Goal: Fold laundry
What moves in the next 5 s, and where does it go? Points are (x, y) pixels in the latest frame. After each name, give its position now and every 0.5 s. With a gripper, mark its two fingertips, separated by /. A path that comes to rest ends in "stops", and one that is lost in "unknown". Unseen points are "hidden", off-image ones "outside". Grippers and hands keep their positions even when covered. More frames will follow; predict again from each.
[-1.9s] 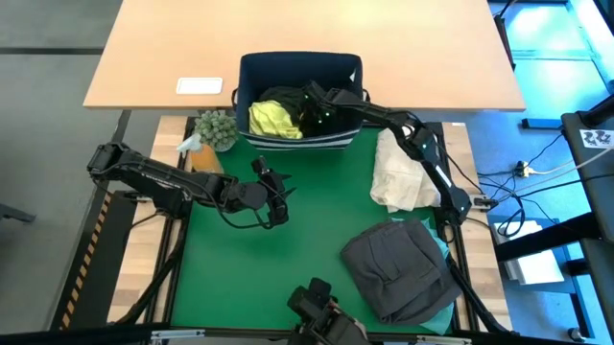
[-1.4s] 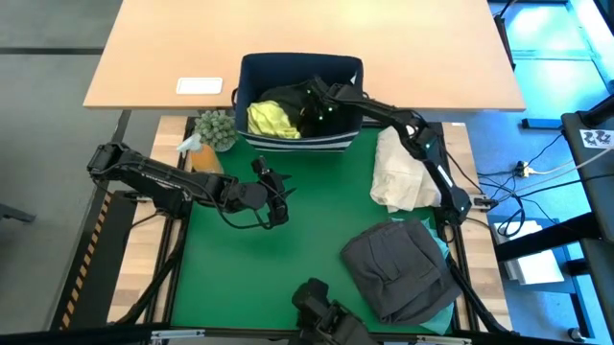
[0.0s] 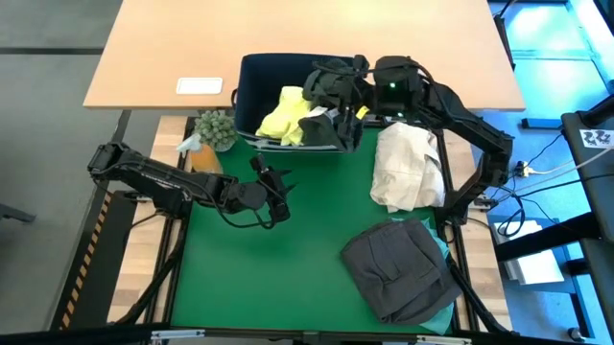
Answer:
dark green garment: (329, 107) (331, 111) (331, 113) (331, 123) (327, 143) (323, 163) (303, 220) (300, 212) (295, 222) (292, 231) (293, 230)
robot's left gripper: (292, 173)/(297, 184) (287, 146)/(294, 157) (289, 128)/(297, 140) (285, 118)/(287, 120) (264, 101)/(264, 101) (252, 85)/(255, 88) (264, 102)/(272, 112) (263, 163)/(270, 174) (256, 186)/(263, 195) (260, 180)/(266, 189) (266, 181)/(271, 190)
robot's right gripper: (319, 94)/(319, 94) (322, 98)/(322, 98) (322, 101)/(322, 101) (318, 117)/(318, 117) (323, 152)/(323, 152) (321, 179)/(321, 179) (311, 188)/(311, 188) (301, 204)/(301, 204) (297, 209)/(297, 209) (301, 218)/(301, 218) (308, 209)/(308, 209)

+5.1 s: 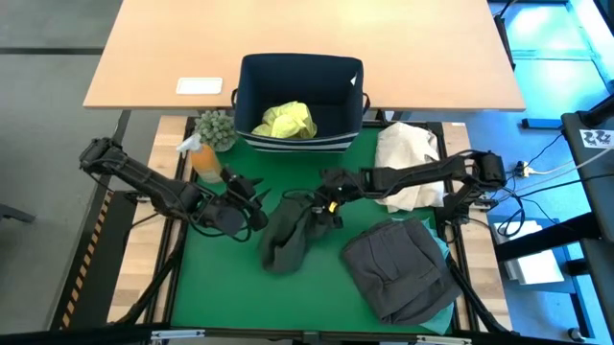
robot's left gripper: (266, 180)/(272, 189) (266, 173)/(272, 182) (266, 173)/(273, 181) (272, 181)/(278, 190) (275, 188)/(279, 197) (280, 196)/(283, 205) (283, 206)/(285, 216) (285, 214)/(286, 226) (291, 228)/(289, 241) (295, 223)/(296, 235) (298, 250)/(294, 262)
robot's right gripper: (309, 207)/(309, 207) (309, 208)/(309, 208) (308, 202)/(308, 202) (308, 205)/(308, 203) (304, 202)/(304, 200) (302, 194)/(303, 193) (299, 196)/(299, 194) (299, 210)/(299, 192) (297, 209)/(299, 187) stops

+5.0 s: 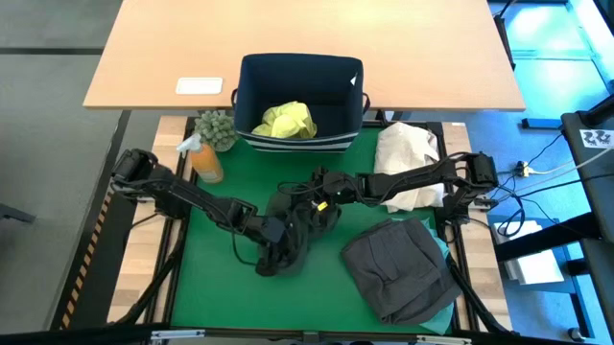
robot's left gripper: (298, 250)/(294, 262) (300, 271)/(292, 283) (298, 232)/(295, 245) (298, 229)/(296, 242) (298, 220)/(297, 232) (300, 212)/(298, 224) (307, 202)/(305, 214) (309, 204)/(307, 215) (310, 203)/(308, 215) (310, 203)/(308, 215) (301, 200)/(300, 212)
robot's right gripper: (296, 209)/(297, 187) (297, 210)/(299, 188) (302, 210)/(303, 187) (304, 209)/(307, 187) (310, 214)/(312, 193) (320, 219)/(322, 197) (331, 229)/(333, 207) (331, 234)/(332, 212) (324, 232)/(325, 210) stops

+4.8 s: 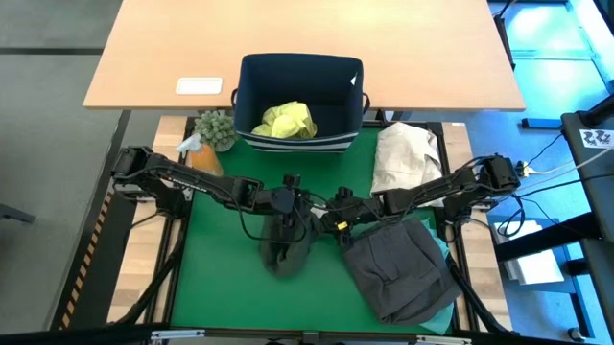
robot's left gripper: (310, 203)/(308, 215) (295, 201)/(294, 213) (292, 192)/(291, 204) (289, 188)/(289, 199) (293, 197)/(291, 209) (293, 204)/(291, 216) (292, 211)/(289, 223) (290, 217)/(288, 229) (286, 222)/(283, 235) (283, 229)/(280, 241) (289, 217)/(288, 229)
robot's right gripper: (323, 232)/(324, 211) (322, 232)/(323, 210) (319, 233)/(321, 211) (318, 233)/(319, 216) (316, 224)/(316, 222) (309, 220)/(309, 220) (310, 224)/(310, 224) (308, 226)/(308, 226) (305, 234)/(305, 234) (315, 223)/(315, 223) (318, 240)/(318, 240)

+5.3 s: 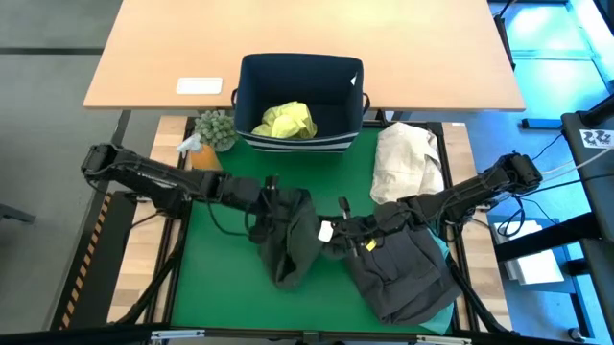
dark green garment: (294, 237) (294, 238) (294, 238) (294, 238) (295, 233) (296, 220) (291, 200) (285, 179) (285, 178) (285, 193) (285, 212)
robot's left gripper: (294, 210)/(291, 222) (299, 206)/(295, 215) (297, 238)/(288, 245) (299, 254)/(290, 261) (310, 245)/(310, 245) (307, 215)/(307, 215) (285, 181)/(285, 181) (275, 146)/(275, 146) (256, 132)/(256, 132) (251, 183)/(251, 183) (253, 230)/(253, 230)
robot's right gripper: (319, 243)/(319, 243) (319, 243)/(319, 243) (319, 243)/(319, 243) (319, 241)/(319, 241) (316, 234)/(316, 234) (317, 211)/(317, 211) (321, 189)/(321, 189) (324, 145)/(324, 145) (326, 142)/(326, 141) (326, 179)/(326, 179) (323, 225)/(323, 225)

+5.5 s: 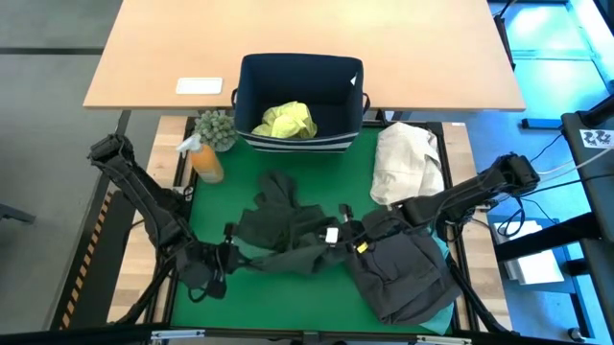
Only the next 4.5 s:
dark green garment: (285, 230) (286, 239) (288, 248) (287, 250) (287, 251) (287, 251) (287, 251) (287, 250) (287, 247) (287, 244)
robot's left gripper: (251, 267)/(251, 267) (247, 280)/(247, 280) (252, 293)/(251, 296) (261, 280)/(258, 290) (266, 269)/(265, 279) (269, 255)/(270, 265) (273, 238)/(274, 247) stops
robot's right gripper: (326, 250)/(326, 249) (331, 268)/(329, 263) (327, 266)/(322, 248) (323, 263)/(319, 245) (315, 267)/(311, 250) (298, 276)/(292, 259) (293, 269)/(288, 253) (296, 268)/(292, 254) (297, 254)/(296, 252) (307, 227)/(307, 226)

